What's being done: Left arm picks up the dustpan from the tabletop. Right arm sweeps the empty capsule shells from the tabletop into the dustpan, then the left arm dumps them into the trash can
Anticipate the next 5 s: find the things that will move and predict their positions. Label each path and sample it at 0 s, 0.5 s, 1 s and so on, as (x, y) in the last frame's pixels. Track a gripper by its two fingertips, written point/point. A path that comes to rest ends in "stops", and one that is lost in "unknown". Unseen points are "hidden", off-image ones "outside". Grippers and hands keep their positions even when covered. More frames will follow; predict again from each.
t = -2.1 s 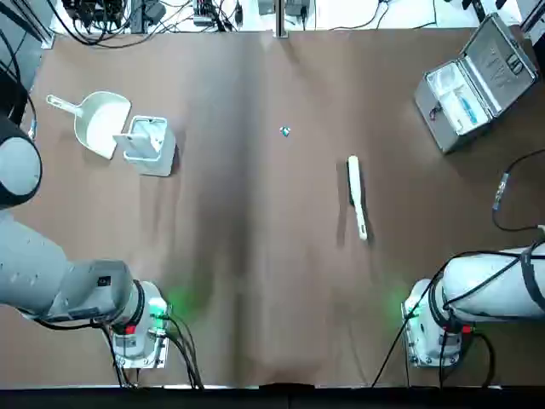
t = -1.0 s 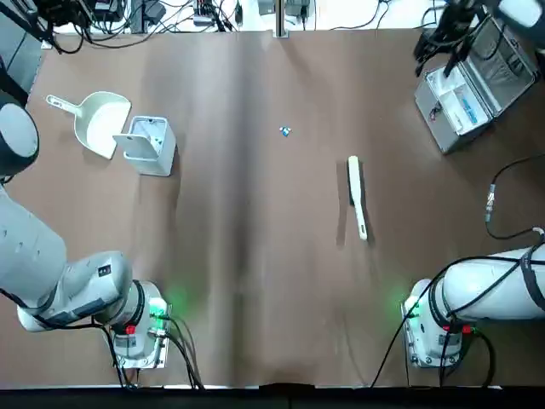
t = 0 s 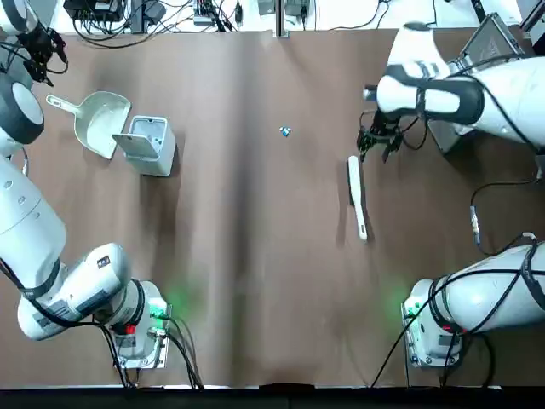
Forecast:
pale green dustpan: (95, 122) (95, 122) (95, 122) (95, 122) (95, 122) (95, 122) (95, 122) (95, 123) (94, 124) (88, 102) (110, 88)
left gripper: (50, 86)/(66, 64) (53, 95)/(67, 73) (55, 106)/(70, 85) (56, 111)/(71, 91) (58, 116)/(72, 96) (59, 119)/(73, 100) (60, 117)/(72, 101) (62, 115)/(70, 103) (63, 112)/(67, 106) (53, 91)/(58, 85) (75, 77)/(79, 70)
right gripper: (361, 161)/(384, 163) (352, 196)/(373, 195) (350, 206)/(368, 204) (351, 211)/(368, 209) (351, 215)/(367, 213) (352, 218)/(367, 216) (354, 219)/(365, 216) stops

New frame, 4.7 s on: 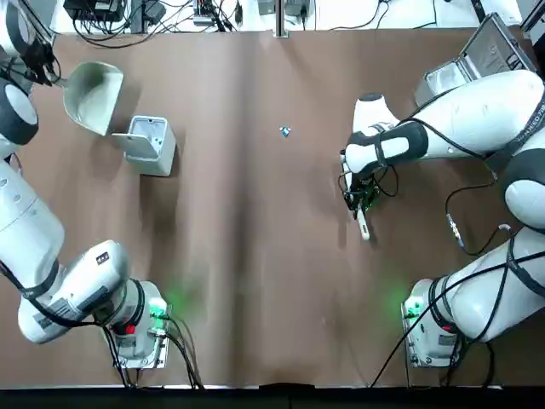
pale green dustpan: (86, 95) (123, 85) (160, 77) (191, 93) (212, 109) (227, 121) (239, 127) (246, 127) stops
white hand brush: (354, 195) (355, 190) (355, 182) (358, 146) (354, 128) (350, 115) (348, 109) (334, 121) (321, 127) (308, 129) (299, 131)
left gripper: (50, 84)/(54, 78) (87, 73)/(91, 66) (124, 65)/(128, 57) (155, 82)/(159, 75) (178, 101)/(180, 92) (194, 113)/(197, 104) (207, 119)/(210, 111) (215, 122)/(217, 113) (216, 119)/(218, 111) stops
right gripper: (355, 218)/(364, 216) (356, 213)/(365, 211) (356, 206)/(365, 203) (357, 171)/(366, 169) (351, 154)/(360, 153) (344, 141)/(354, 141) (342, 136)/(351, 137) (328, 150)/(337, 151) (313, 154)/(322, 156) (299, 156)/(308, 158) (289, 158)/(297, 160)

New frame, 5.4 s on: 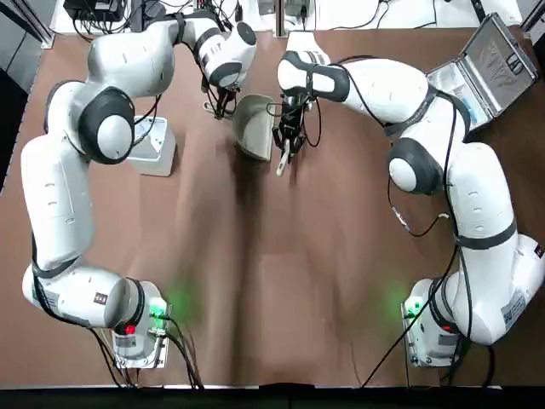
white hand brush: (291, 133) (283, 133) (277, 136) (271, 138) (270, 138) (272, 136) (272, 136) (269, 136) (265, 135) (263, 131) (264, 117)
right gripper: (281, 159)/(290, 162) (272, 159)/(281, 162) (266, 161)/(274, 164) (260, 163)/(269, 165) (259, 162)/(267, 164) (260, 160)/(269, 163) (260, 160)/(269, 163) (256, 158)/(264, 162) (250, 156)/(258, 160) (245, 150)/(253, 154) (246, 135)/(254, 140)

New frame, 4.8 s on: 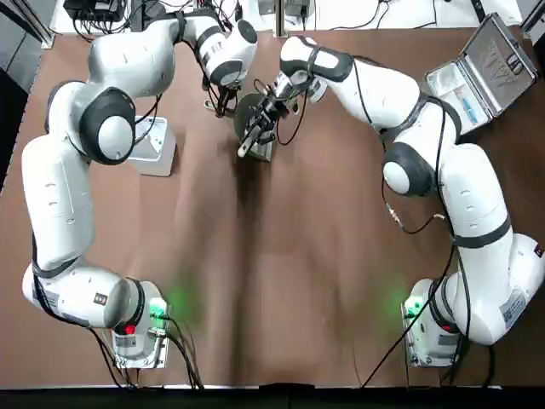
pale green dustpan: (248, 125) (248, 122) (247, 116) (251, 111) (252, 97) (249, 76) (235, 55) (215, 45) (192, 39) (165, 41) (138, 48)
white hand brush: (263, 121) (266, 111) (267, 103) (288, 96) (318, 80) (351, 77) (362, 121) (372, 158) (379, 177) (377, 182) (375, 179)
blue capsule shells: hidden hidden hidden (265, 113) (265, 102) (262, 82) (240, 67) (212, 63) (188, 57) (162, 57) (137, 63)
left gripper: (219, 116)/(221, 107) (219, 113)/(221, 105) (217, 112)/(220, 104) (220, 111)/(222, 102) (220, 100)/(222, 92) (217, 85)/(217, 76) (203, 68)/(203, 59) (183, 58)/(182, 48) (159, 49)/(158, 40) (133, 47)/(133, 38) (107, 52)/(109, 43)
right gripper: (245, 139)/(253, 144) (247, 128)/(255, 134) (248, 124)/(255, 130) (274, 115)/(282, 119) (307, 98)/(316, 101) (345, 98)/(355, 98) (360, 147)/(370, 145) (371, 184)/(381, 182) (379, 202)/(389, 200) (375, 205)/(386, 203) (374, 201)/(384, 199)

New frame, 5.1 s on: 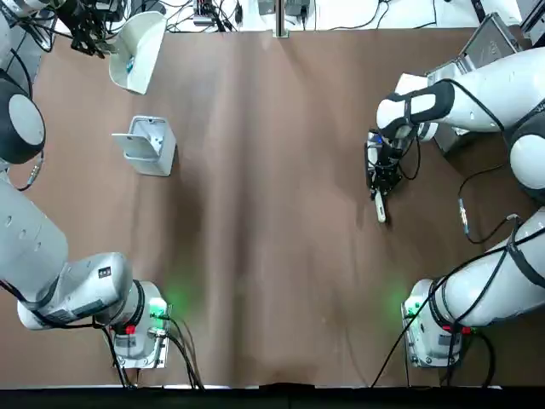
pale green dustpan: (131, 50) (130, 46) (129, 46) (129, 51) (128, 58) (128, 68) (127, 72) (126, 76) (125, 78) stops
blue capsule shells: (130, 65) (129, 58) (128, 57) (127, 61) (125, 65) (122, 71) (119, 84) (119, 100) (118, 106) (119, 113) (121, 118)
left gripper: (100, 54)/(103, 44) (99, 46)/(101, 36) (97, 44)/(100, 35) (97, 47)/(100, 38) (94, 49)/(98, 40) (93, 52)/(97, 43) (91, 52)/(95, 43) (90, 51)/(95, 42) (88, 49)/(93, 41) stops
right gripper: (373, 199)/(383, 198) (372, 198)/(382, 197) (370, 197)/(380, 195) (369, 200)/(379, 197) (369, 201)/(379, 199) (367, 201)/(381, 199) (362, 197)/(387, 201) (369, 167)/(391, 167) (384, 111)/(409, 111) (393, 79)/(420, 79) outside

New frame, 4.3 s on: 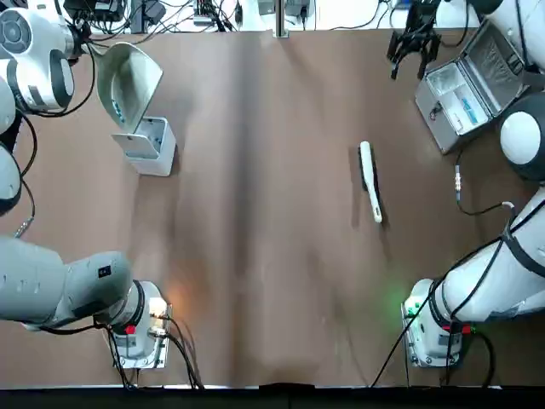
pale green dustpan: (124, 81) (125, 82) (126, 82) (127, 83) (128, 83) (127, 85) (126, 87) (123, 85) (121, 81) (115, 74) (112, 72)
blue capsule shells: (118, 112) (120, 116) (123, 121) (124, 124) hidden hidden hidden hidden hidden hidden hidden
left gripper: (87, 49)/(92, 41) (87, 47)/(93, 40) (88, 46)/(94, 38) (88, 45)/(94, 38) (88, 46)/(94, 38) (87, 48)/(93, 41) (85, 50)/(91, 43) (80, 48)/(86, 40) (76, 46)/(81, 38) (68, 40)/(74, 32) (65, 37)/(71, 29)

